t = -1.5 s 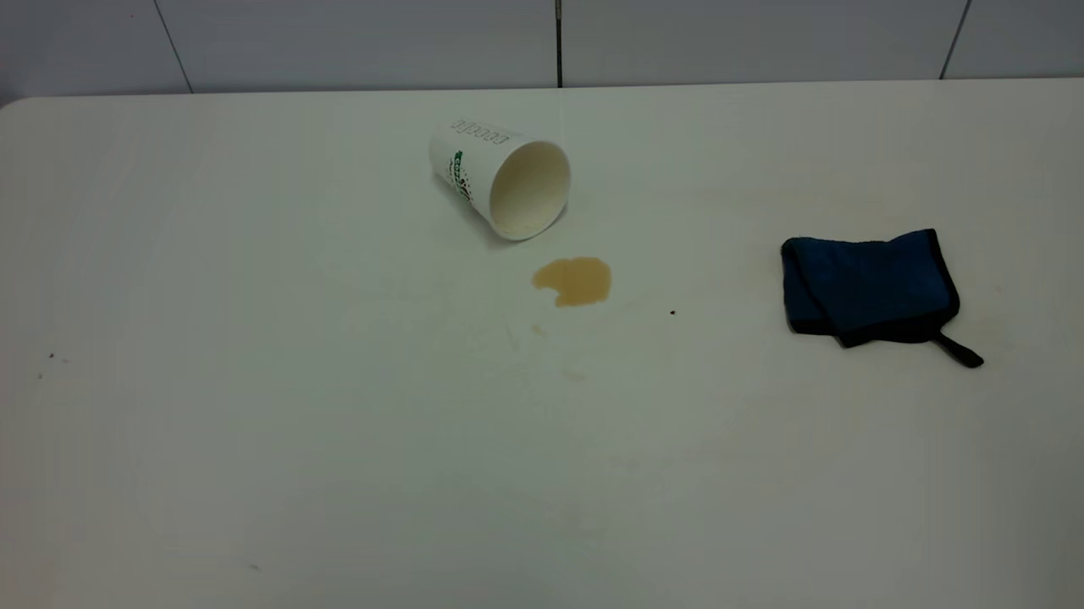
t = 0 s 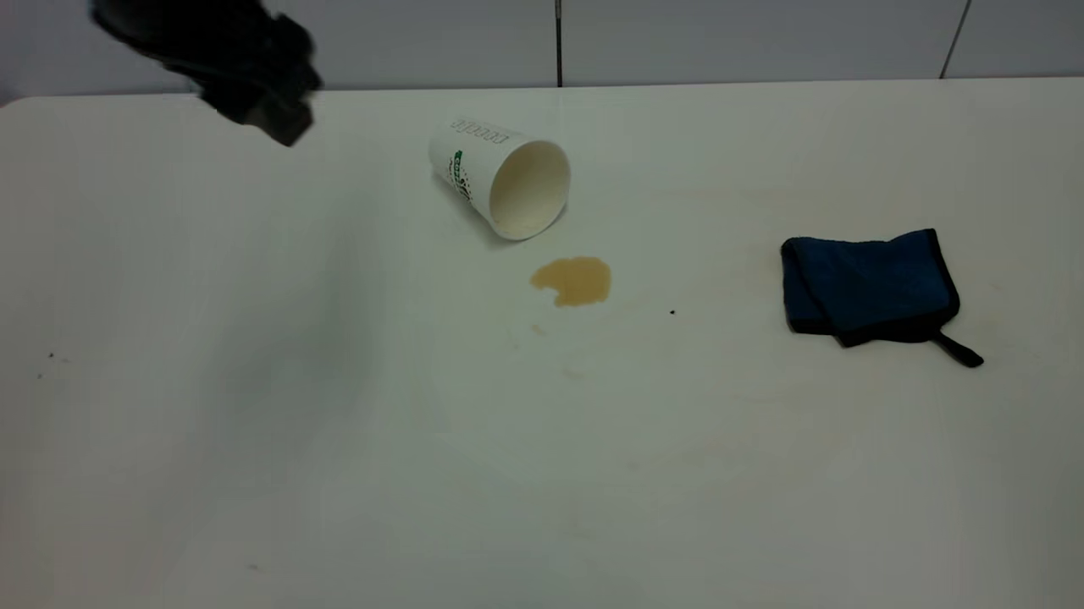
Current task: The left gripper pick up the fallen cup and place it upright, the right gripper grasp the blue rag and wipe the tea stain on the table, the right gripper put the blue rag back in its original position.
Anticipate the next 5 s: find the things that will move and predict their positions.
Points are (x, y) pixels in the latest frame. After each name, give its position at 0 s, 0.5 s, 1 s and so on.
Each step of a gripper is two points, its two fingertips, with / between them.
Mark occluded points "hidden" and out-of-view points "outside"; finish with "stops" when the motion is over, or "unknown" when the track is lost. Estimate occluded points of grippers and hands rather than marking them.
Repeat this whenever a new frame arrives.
white paper cup: (500, 178) (500, 178) (500, 178) (500, 178) (473, 134) (412, 149) (362, 204) stops
robot's left gripper: (212, 84)/(282, 137) (474, 83)/(527, 137) (489, 119)/(536, 171) (465, 123)/(508, 170) (442, 95)/(443, 96) (318, 94)/(318, 95) (320, 179)/(320, 179) (320, 184)/(333, 186) (289, 113)/(338, 120) outside outside

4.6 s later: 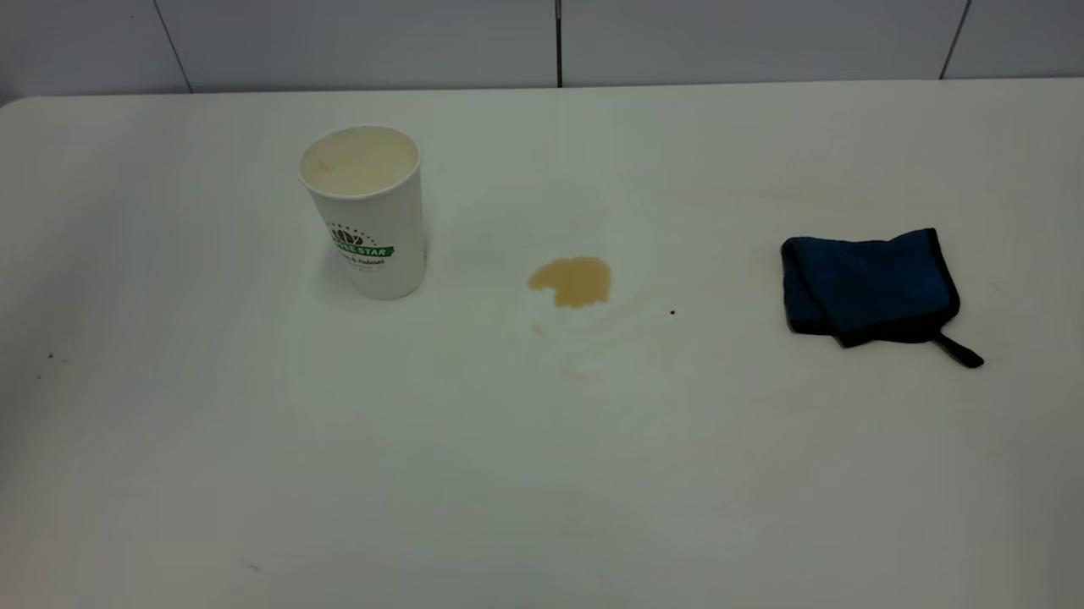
blue rag: (871, 291) (871, 291) (871, 291) (871, 291) (871, 291) (871, 291) (871, 291) (871, 291) (838, 286) (758, 274) (678, 262)
robot's right gripper: outside outside outside outside outside outside outside (960, 199)/(1039, 191) (858, 242)/(917, 229) (839, 272)/(890, 256) (737, 247)/(743, 243)

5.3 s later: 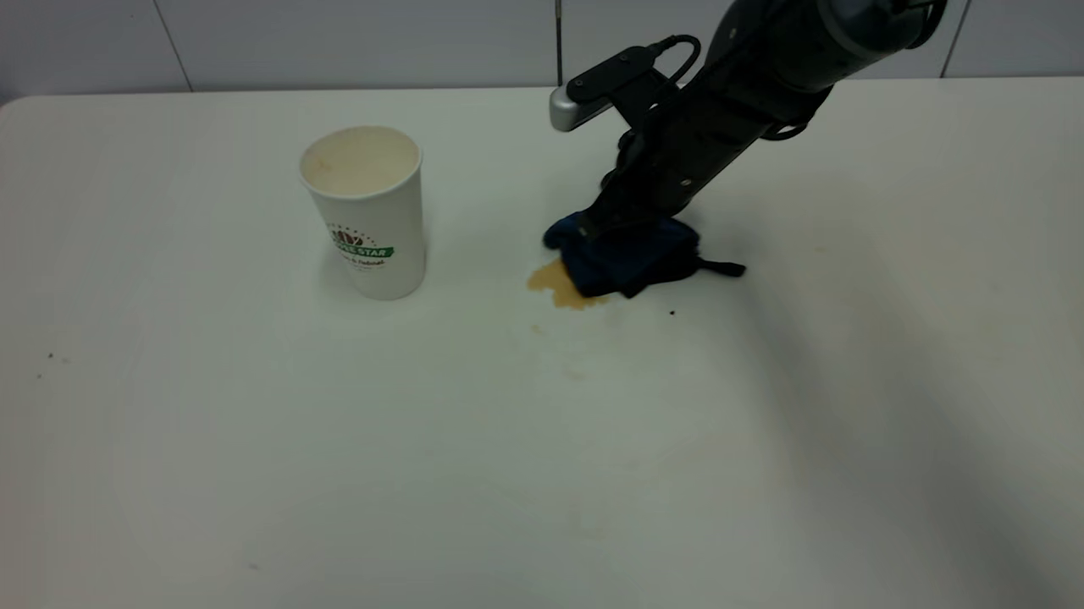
blue rag: (627, 254) (547, 364) (672, 249) (613, 308) (547, 382) (824, 254) (862, 251) (879, 252) stops
robot's right gripper: (614, 223)/(620, 219) (521, 336)/(526, 332) (666, 218)/(672, 214) (597, 282)/(604, 279) (506, 377)/(512, 373) (818, 234)/(825, 231) (866, 225)/(902, 216) outside outside outside outside

